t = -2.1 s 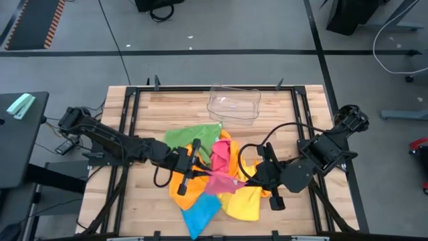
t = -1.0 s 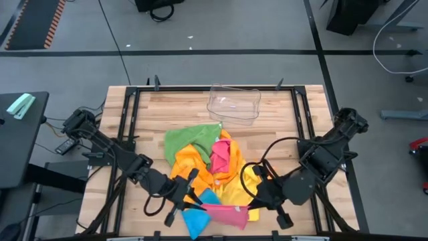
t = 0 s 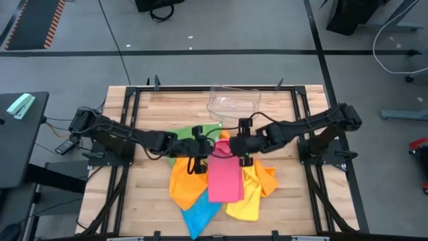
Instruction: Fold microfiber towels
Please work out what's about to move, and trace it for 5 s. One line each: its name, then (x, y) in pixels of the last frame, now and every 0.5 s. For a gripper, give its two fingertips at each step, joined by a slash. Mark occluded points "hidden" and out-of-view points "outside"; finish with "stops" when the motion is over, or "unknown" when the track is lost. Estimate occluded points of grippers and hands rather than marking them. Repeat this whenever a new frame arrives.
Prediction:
pink microfiber towel: (225, 175) (225, 179) (225, 181) (225, 182) (225, 182) (225, 184) stops
robot's left gripper: (217, 151)/(217, 151) (213, 171)/(213, 172) (215, 178)/(214, 178) (215, 182)/(215, 183) (213, 188)/(213, 189) (214, 192)/(214, 192) (215, 194)/(215, 195) (214, 196)/(214, 197) (213, 196)/(213, 197) (213, 195)/(212, 197) (216, 187)/(215, 194)
robot's right gripper: (234, 141)/(234, 141) (236, 163)/(236, 163) (238, 172)/(238, 172) (239, 178)/(239, 178) (240, 186)/(240, 186) (242, 192)/(242, 191) (243, 195)/(243, 195) (241, 198)/(241, 198) (241, 199)/(241, 198) (244, 199)/(243, 193) (235, 194)/(234, 187)

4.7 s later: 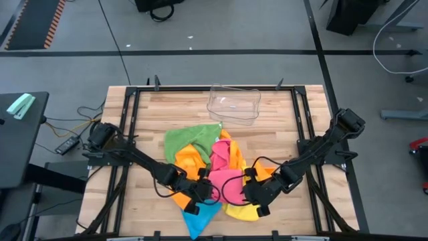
robot's left gripper: (213, 194)/(212, 199) (217, 187)/(216, 193) (214, 195)/(213, 201) (217, 188)/(215, 195) (214, 187)/(213, 194) (214, 187)/(213, 193) (211, 183)/(211, 190) (216, 167)/(216, 176) (215, 175)/(214, 182) (214, 178)/(213, 181) (213, 178)/(212, 179)
robot's right gripper: (242, 200)/(240, 194) (234, 193)/(233, 186) (236, 187)/(235, 181) (237, 176)/(238, 169) (239, 179)/(240, 171) (236, 179)/(237, 174) (238, 176)/(238, 176) (241, 181)/(241, 181) (240, 180)/(240, 180) (240, 180)/(240, 180) (240, 175)/(240, 173)

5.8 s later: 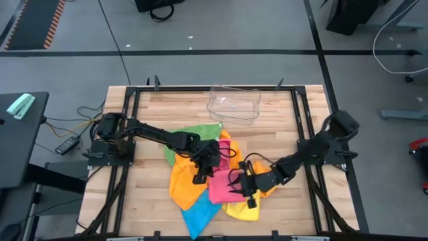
pink microfiber towel: (227, 187) (227, 187) (227, 187) (227, 189) (227, 191) (227, 192) (227, 194) stops
robot's left gripper: (213, 176)/(213, 177) (215, 176)/(215, 177) (215, 185)/(215, 186) (215, 187)/(214, 188) (214, 189)/(213, 191) (214, 189)/(213, 192) (216, 189)/(213, 196) (219, 191)/(216, 197) (218, 192)/(216, 198) (214, 196)/(213, 202) (213, 195)/(212, 200)
robot's right gripper: (228, 192)/(227, 186) (225, 189)/(225, 185) (231, 182)/(231, 178) (234, 179)/(233, 170) (237, 188)/(235, 179) (239, 192)/(237, 183) (238, 197)/(236, 188) (237, 203)/(236, 193) stops

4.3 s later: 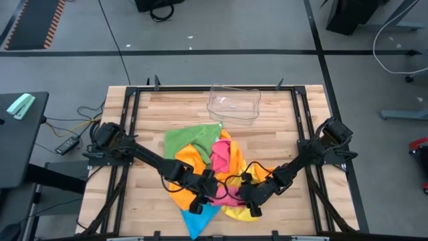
robot's left gripper: (215, 197)/(214, 202) (211, 197)/(209, 202) (215, 190)/(215, 198) (218, 192)/(217, 197) (212, 209)/(212, 211) (220, 189)/(220, 190) (211, 207)/(210, 208) (220, 199)/(220, 200) (217, 200)/(216, 201) (208, 207)/(208, 208) (220, 198)/(219, 199)

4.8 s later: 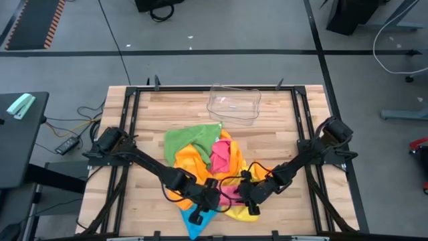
pink microfiber towel: (227, 195) (226, 196) (226, 197) (226, 200) (227, 202) (227, 203) (227, 204) (227, 204) (227, 204) (228, 204) (235, 195)
robot's left gripper: (217, 207)/(216, 208) (221, 185)/(221, 190) (220, 191)/(218, 199) (223, 199)/(220, 206) (224, 198)/(221, 205) (223, 202)/(220, 209) (223, 201)/(221, 208) (223, 202)/(220, 208) (220, 203)/(217, 210) (218, 198)/(215, 206) (214, 197)/(212, 205)
robot's right gripper: (236, 202)/(234, 193) (237, 200)/(235, 190) (237, 200)/(235, 190) (237, 199)/(235, 190) (232, 201)/(229, 191) (229, 202)/(227, 189) (229, 209)/(227, 195) (230, 209)/(228, 194) (231, 207)/(229, 200) (231, 203)/(231, 202) (241, 194)/(241, 193)

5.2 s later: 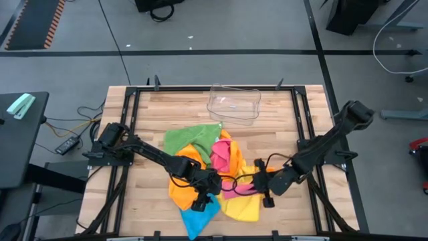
pink microfiber towel: (239, 189) (239, 148) (241, 116) (237, 100) (229, 96) (226, 97) (230, 102) (232, 99) (228, 99) (223, 119) (228, 146)
robot's left gripper: (215, 196)/(213, 204) (222, 187)/(220, 195) (232, 162)/(232, 170) (231, 149)/(231, 156) (231, 146)/(230, 154) (229, 137)/(228, 144) (221, 135)/(221, 143) (213, 128)/(214, 136) (211, 113)/(214, 120) (219, 116)/(222, 129) (222, 128)/(222, 141)
robot's right gripper: (246, 187)/(246, 187) (247, 147)/(247, 146) (249, 112)/(250, 112) (240, 103)/(241, 102) (234, 98)/(234, 97) (230, 98)/(230, 97) (238, 104)/(238, 103) (239, 100)/(239, 100) (236, 95)/(236, 94) (234, 114)/(234, 113) (238, 142)/(237, 141)

